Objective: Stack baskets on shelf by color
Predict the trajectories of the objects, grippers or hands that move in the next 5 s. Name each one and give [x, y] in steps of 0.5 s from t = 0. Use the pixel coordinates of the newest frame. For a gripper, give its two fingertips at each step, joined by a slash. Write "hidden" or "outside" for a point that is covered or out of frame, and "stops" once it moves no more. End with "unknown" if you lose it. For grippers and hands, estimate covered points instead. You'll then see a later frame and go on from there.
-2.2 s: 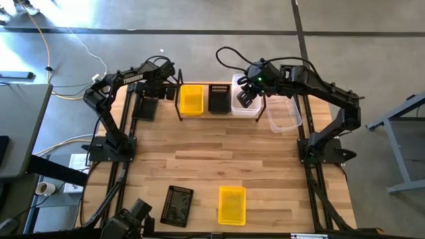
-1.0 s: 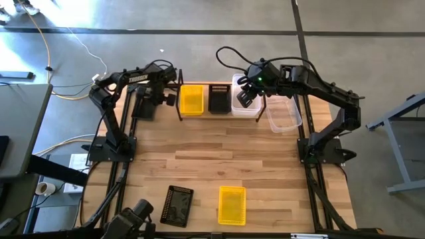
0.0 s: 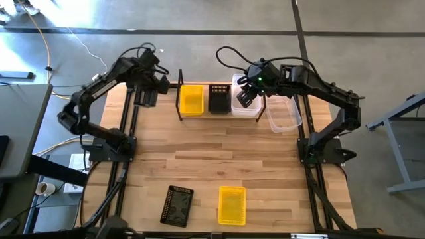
black perforated basket: [147, 90] [157, 70] [178, 85] [188, 113] [194, 136] [201, 150] [204, 155] [205, 156] [205, 156] [206, 155] [209, 151]
robot's left gripper: [155, 91]/[155, 91] [161, 73]/[161, 73] [176, 94]/[176, 94] [178, 125]/[178, 125] [183, 146]/[183, 146] [189, 157]/[188, 158] [194, 162]/[194, 162] [194, 163]/[194, 163] [196, 164]/[196, 164] [197, 162]/[197, 163] [200, 155]/[197, 161]
robot's right gripper: [242, 87]/[247, 83] [242, 87]/[247, 83] [238, 97]/[242, 92] [235, 123]/[236, 117] [235, 143]/[234, 135] [230, 155]/[227, 148] [220, 169]/[216, 162] [215, 168]/[211, 161] [215, 168]/[211, 162] [215, 166]/[214, 166] [214, 162]/[214, 162]

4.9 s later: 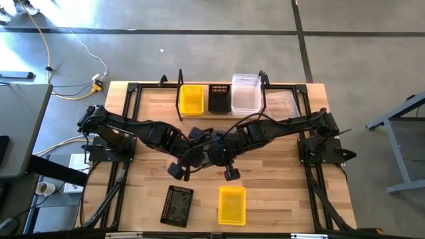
black perforated basket: [209, 151] [212, 151] [217, 151] [219, 147] [218, 118] [218, 98] [217, 96] [218, 94] [219, 95] stops
robot's left gripper: [200, 156]/[197, 161] [200, 150]/[196, 157] [194, 141]/[190, 147] [188, 126]/[186, 133] [180, 107]/[180, 114] [178, 100]/[178, 108] [175, 94]/[176, 102] stops
robot's right gripper: [213, 162]/[213, 162] [216, 167]/[216, 167] [219, 169]/[219, 169] [218, 164]/[218, 164] [218, 135]/[218, 135] [218, 115]/[218, 115] [214, 107]/[214, 107] [218, 108]/[218, 108] stops

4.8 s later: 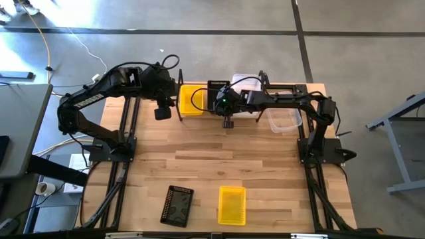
yellow perforated basket: [232, 205] [232, 205] [232, 205] [232, 205] [232, 205] [232, 205] [232, 205] [232, 205] [230, 202] [225, 192] [214, 161]
robot's left gripper: [174, 93]/[175, 100] [174, 93]/[175, 100] [174, 93]/[175, 100] [175, 101]/[176, 108] [176, 112]/[176, 119] [178, 124]/[178, 131] [178, 125]/[178, 132] [178, 125]/[178, 132] [178, 125]/[178, 132] [178, 124]/[178, 131] [175, 109]/[176, 116]
robot's right gripper: [218, 110]/[218, 110] [218, 110]/[219, 108] [219, 112]/[219, 107] [220, 123]/[222, 118] [227, 156]/[230, 153] [236, 182]/[241, 180] [243, 196]/[248, 195] [242, 205]/[247, 204] [244, 206]/[244, 205] [233, 190]/[234, 190] [222, 159]/[222, 159]

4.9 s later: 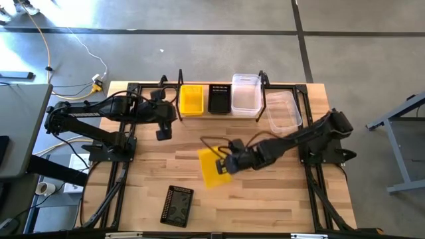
yellow perforated basket: [215, 167] [207, 124] [204, 98] [205, 100] [204, 112] [201, 117] [198, 119] [195, 119] [192, 112] [191, 101] [193, 97]
robot's left gripper: [176, 111]/[177, 118] [172, 101]/[174, 108] [171, 99]/[173, 105] [180, 120]/[180, 128] [189, 133]/[188, 140] [196, 133]/[195, 140] [195, 130]/[194, 136] [194, 135]/[194, 135] [191, 132]/[191, 132] [193, 116]/[193, 116] [195, 112]/[195, 112]
robot's right gripper: [224, 164]/[224, 164] [213, 123]/[213, 123] [212, 91]/[212, 91] [215, 99]/[215, 99] [213, 111]/[213, 111] [210, 116]/[210, 116] [207, 120]/[207, 120] [205, 121]/[205, 121] [206, 117]/[209, 116] [219, 97]/[223, 94] [230, 87]/[234, 84]

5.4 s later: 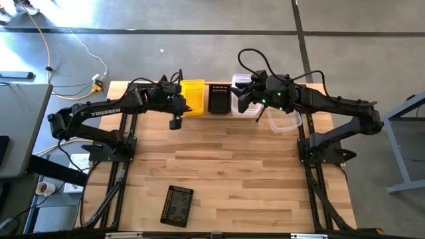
robot's left gripper: [191, 110]/[191, 110] [192, 110]/[192, 110] [192, 110]/[192, 110] [191, 107]/[191, 110] [192, 99]/[193, 106] [200, 95]/[202, 102] [200, 88]/[202, 95] stops
robot's right gripper: [231, 88]/[235, 84] [231, 87]/[235, 84] [231, 88]/[235, 84] [231, 87]/[235, 84] [233, 93]/[237, 90] [259, 105]/[264, 101] [274, 113]/[278, 110] [279, 132]/[282, 128] stops

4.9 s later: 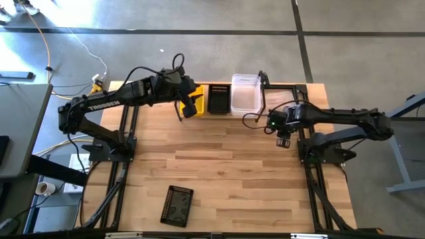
clear plastic basket: [283, 112] [283, 112] [285, 112] [292, 115] [294, 110] [289, 95] [285, 65] [269, 58] [252, 78] [249, 88] [248, 89]
robot's right gripper: [281, 132]/[282, 127] [280, 133]/[281, 128] [282, 135]/[282, 132] [282, 133]/[282, 133] [279, 129]/[279, 129] [267, 115]/[267, 115] [263, 84]/[263, 84] [248, 80]/[248, 80] [241, 101]/[241, 101] [240, 107]/[240, 107] [239, 106]/[239, 106]

